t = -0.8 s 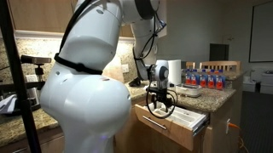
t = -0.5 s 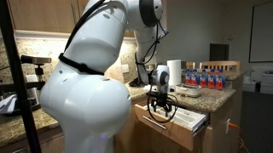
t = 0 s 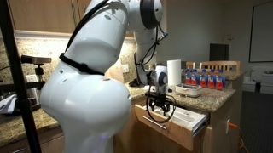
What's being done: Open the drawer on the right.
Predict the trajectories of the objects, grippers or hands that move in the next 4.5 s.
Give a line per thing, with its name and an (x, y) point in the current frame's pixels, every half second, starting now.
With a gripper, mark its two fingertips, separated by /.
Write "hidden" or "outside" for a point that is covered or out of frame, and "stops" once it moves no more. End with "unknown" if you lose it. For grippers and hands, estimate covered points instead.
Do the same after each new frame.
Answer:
wooden drawer with white cutlery tray: (174, 122) (172, 123) (169, 124) stops
gripper: (164, 117)/(153, 113) (160, 118)/(149, 115) (156, 120)/(145, 117) (155, 121)/(144, 117) (154, 120)/(143, 115) (150, 114)/(140, 109) (140, 102)/(130, 99) (133, 94)/(125, 92) (142, 93)/(133, 90) (142, 93)/(133, 90)

